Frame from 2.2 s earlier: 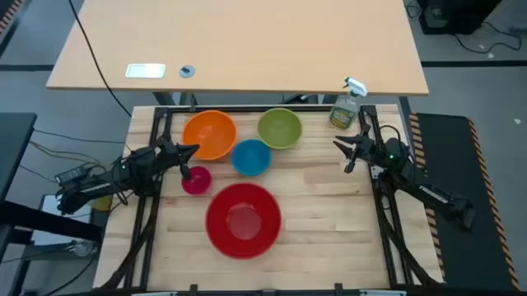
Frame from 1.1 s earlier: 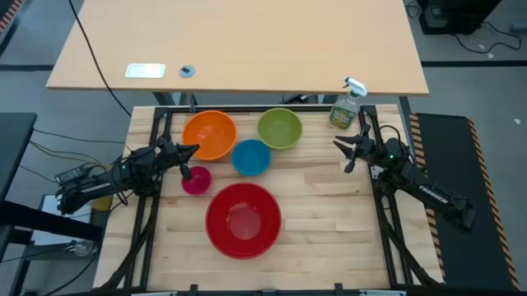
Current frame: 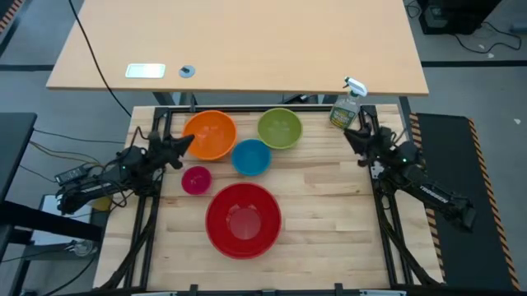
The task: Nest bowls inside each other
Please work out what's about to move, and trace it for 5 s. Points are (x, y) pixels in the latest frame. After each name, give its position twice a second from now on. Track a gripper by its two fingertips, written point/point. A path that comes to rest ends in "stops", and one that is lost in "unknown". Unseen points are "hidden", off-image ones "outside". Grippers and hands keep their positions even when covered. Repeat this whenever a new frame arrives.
orange bowl: (209, 135) (209, 135) (209, 135) (209, 135) (209, 135) (209, 135) (209, 135) (209, 136) (211, 139) (219, 151) (219, 147)
blue bowl: (251, 157) (251, 157) (251, 157) (251, 157) (251, 157) (251, 157) (251, 157) (251, 157) (253, 158) (277, 169) (284, 173)
robot's right gripper: (344, 131)/(345, 128) (356, 125)/(354, 123) (337, 125)/(337, 124) (302, 119)/(303, 118) (259, 124)/(261, 123) (239, 132)/(241, 127) (235, 138)/(242, 128) (230, 133)/(237, 126) (232, 135)/(236, 130) (234, 131)/(234, 131) (233, 125)/(233, 125)

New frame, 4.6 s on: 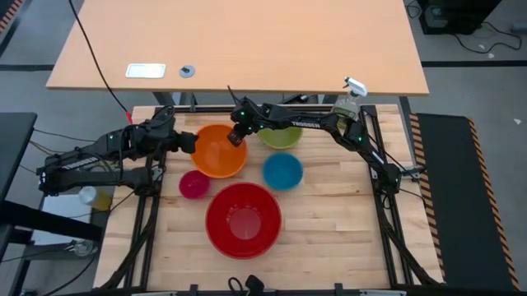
orange bowl: (219, 150) (219, 146) (235, 155) (246, 210) (245, 215) stops
green bowl: (280, 128) (280, 128) (280, 128) (280, 128) (280, 128) (280, 128) (280, 128) (280, 128) (279, 129) (278, 130) (269, 131)
robot's left gripper: (193, 135)/(198, 136) (195, 133)/(200, 134) (197, 124)/(201, 126) (197, 120)/(202, 122) (201, 124)/(205, 126) (202, 126)/(205, 129) (219, 157)/(222, 161) (218, 151)/(221, 154) (218, 150)/(221, 154) (217, 146)/(221, 150) (214, 134)/(217, 138)
robot's right gripper: (233, 130)/(233, 130) (232, 123)/(233, 123) (240, 130)/(240, 129) (240, 177)/(240, 176) (241, 186)/(241, 183) (247, 172)/(248, 166) (274, 138)/(276, 131) (298, 127)/(303, 123) (296, 132)/(303, 127) (294, 122)/(294, 122) (279, 119)/(279, 119)

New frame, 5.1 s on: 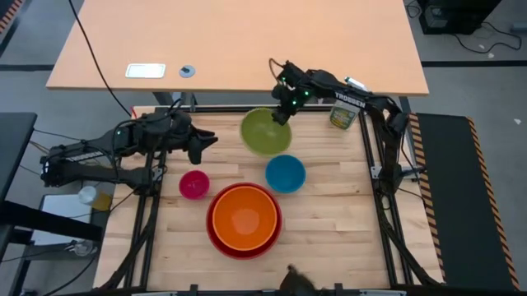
green bowl: (266, 132) (249, 195) (241, 211) (242, 212) (243, 212) (245, 212) (247, 211) stops
blue bowl: (285, 173) (285, 173) (285, 173) (285, 173) (285, 173) (285, 173) (285, 173) (285, 173) (285, 173) (281, 176) (272, 184)
robot's left gripper: (214, 133)/(217, 138) (200, 121)/(204, 125) (203, 128)/(206, 133) (202, 131)/(205, 136) (213, 145)/(216, 150) (212, 143)/(215, 148) (211, 148)/(212, 153) (211, 147)/(212, 152) (209, 138)/(212, 143) (219, 143)/(223, 147) (215, 150)/(219, 155)
robot's right gripper: (273, 122)/(273, 122) (251, 174)/(251, 174) (246, 191)/(247, 189) (259, 174)/(263, 166) (255, 184)/(257, 175) (247, 215)/(248, 206) (252, 218)/(253, 210) (260, 185)/(263, 177) (287, 162)/(288, 151) (294, 166)/(294, 160) (297, 153)/(297, 153)

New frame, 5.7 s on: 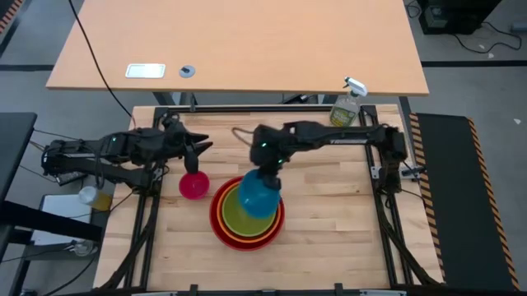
blue bowl: (259, 194) (254, 200) (250, 206) stops
small pink bowl: (194, 184) (194, 184) (194, 184) (194, 184) (194, 184) (193, 185) (192, 184) (198, 175) (218, 167) (236, 195) (246, 208)
robot's left gripper: (208, 136)/(212, 142) (201, 152)/(204, 159) (197, 168)/(200, 174) (198, 168)/(200, 175) (191, 167)/(193, 177) (189, 171)/(190, 177) (189, 172)/(189, 173) (193, 160)/(193, 160) (213, 153)/(213, 154) (235, 184)/(235, 184) (241, 185)/(241, 193)
robot's right gripper: (257, 177)/(257, 176) (250, 192)/(249, 187) (255, 170)/(256, 162) (272, 156)/(272, 148) (276, 159)/(277, 151) (271, 158)/(272, 150) (271, 157)/(272, 150) (277, 148)/(278, 141) (287, 140)/(289, 134) (289, 142)/(291, 136) (290, 144)/(292, 138)

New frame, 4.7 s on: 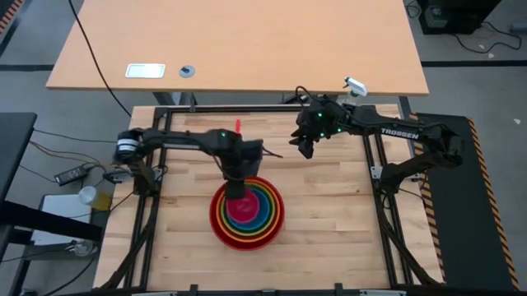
robot's left gripper: (238, 191)/(238, 191) (242, 173)/(243, 184) (230, 137)/(232, 143) (202, 131)/(204, 134) (196, 139)/(196, 139) (194, 140)/(194, 140) (202, 146)/(202, 146) stops
robot's right gripper: (289, 143)/(291, 137) (290, 141)/(292, 135) (306, 127)/(308, 123) (326, 116)/(327, 115) (327, 126)/(328, 125) (331, 129)/(331, 129) (332, 131)/(331, 130) (334, 124)/(336, 123) stops

